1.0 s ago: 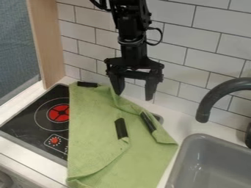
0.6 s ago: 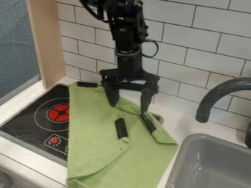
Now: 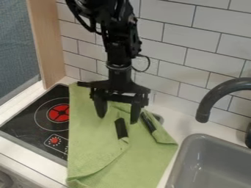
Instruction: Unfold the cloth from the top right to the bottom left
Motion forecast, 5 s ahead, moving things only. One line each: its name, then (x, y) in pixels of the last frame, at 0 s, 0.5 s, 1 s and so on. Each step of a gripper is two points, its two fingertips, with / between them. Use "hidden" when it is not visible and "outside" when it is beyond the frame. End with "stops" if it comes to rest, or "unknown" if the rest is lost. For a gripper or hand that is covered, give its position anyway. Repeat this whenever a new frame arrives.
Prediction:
green cloth: (115, 142) (115, 142) (115, 142) (116, 142) (117, 142) (117, 142) (115, 142) (107, 141) (101, 140) (94, 139) (90, 139)
black robot gripper: (101, 118)/(133, 124) (98, 132)/(130, 137) (108, 135)/(138, 138) (113, 135)/(134, 137) (121, 135)/(127, 137) (116, 132)/(121, 133) (91, 113)/(96, 115) (54, 114)/(60, 116) (33, 118)/(48, 120) (12, 121)/(36, 125) (0, 123)/(29, 127)

